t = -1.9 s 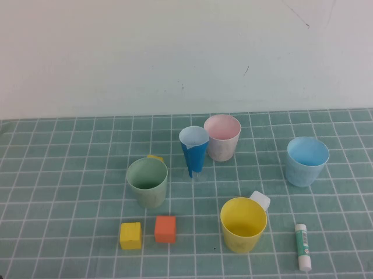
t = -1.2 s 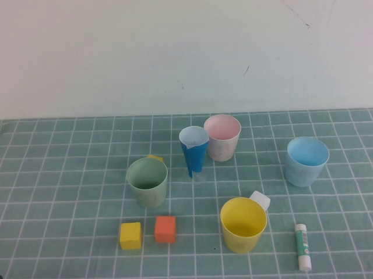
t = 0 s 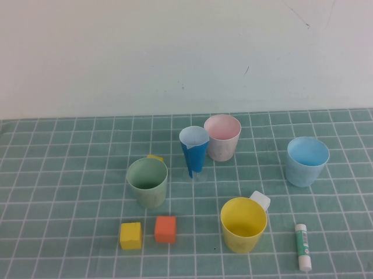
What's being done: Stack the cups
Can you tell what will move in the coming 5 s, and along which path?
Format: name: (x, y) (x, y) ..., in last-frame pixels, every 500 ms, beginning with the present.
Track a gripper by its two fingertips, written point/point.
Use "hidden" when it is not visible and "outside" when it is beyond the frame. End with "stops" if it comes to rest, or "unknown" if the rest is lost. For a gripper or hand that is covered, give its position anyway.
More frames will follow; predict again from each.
robot's left gripper: outside outside outside outside (49, 184)/(49, 184) (92, 158)/(92, 158) (137, 112)/(137, 112) (168, 139)/(168, 139) (154, 143)/(154, 143) (136, 156)/(147, 159) (118, 160)/(139, 167)

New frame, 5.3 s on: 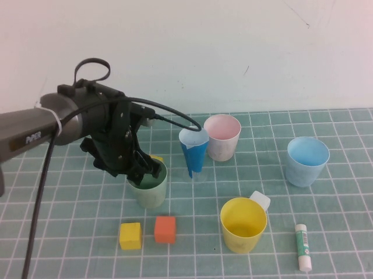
green cup: (147, 183) (152, 176) (211, 172) (233, 193) (244, 213) (245, 216) stops
light blue cup: (307, 162) (307, 162) (307, 162) (307, 162) (307, 162) (307, 162) (307, 162) (307, 162) (299, 148) (259, 96) (233, 118)
robot's left gripper: (122, 173)/(141, 180) (137, 177)/(137, 177) (201, 151)/(202, 151) (222, 188)/(223, 189) (227, 193)/(230, 195) (219, 147)/(223, 151) (129, 7)/(129, 7) (46, 106)/(47, 106) (40, 114)/(40, 114) (42, 110)/(43, 110) (42, 108)/(42, 108)
robot's right gripper: outside outside outside outside outside outside (363, 120)/(365, 119) (315, 149)/(326, 138) (317, 153)/(319, 151) (250, 61)/(250, 61) (241, 99)/(241, 98)

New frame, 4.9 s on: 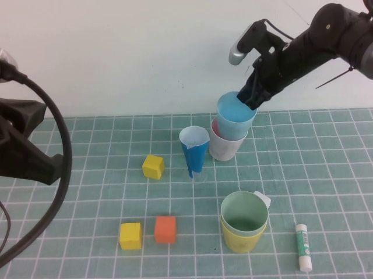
light blue cup: (236, 116) (222, 126) (224, 132) (232, 149) (241, 169) (251, 190) (249, 203) (245, 211) stops
pink cup: (227, 138) (221, 135) (223, 137) (231, 155) (240, 177) (249, 199) (248, 210) (244, 216) stops
robot's left gripper: (42, 109)/(42, 109) (40, 107)/(40, 107) (37, 109)/(37, 109) (33, 114)/(33, 114) (47, 129)/(48, 129) (63, 145)/(63, 145) (63, 160)/(63, 160) (64, 160)/(64, 160) (24, 130)/(24, 130) (40, 205)/(40, 205) (60, 210)/(60, 210)
robot's right gripper: (241, 98)/(241, 97) (232, 113)/(239, 104) (224, 124)/(234, 114) (229, 122)/(231, 120) (261, 64)/(263, 62) (250, 175)/(250, 172) (241, 179)/(242, 176) (239, 197)/(243, 186) (272, 138)/(273, 134) outside outside

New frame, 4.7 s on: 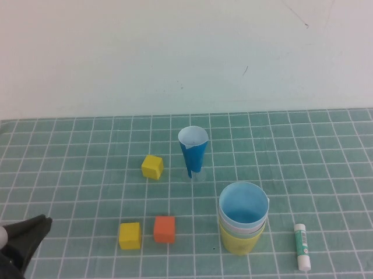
robot's left gripper: (46, 223)/(46, 223) (60, 209)/(60, 209) (60, 209)/(60, 209) (40, 232)/(40, 232) outside outside outside stops

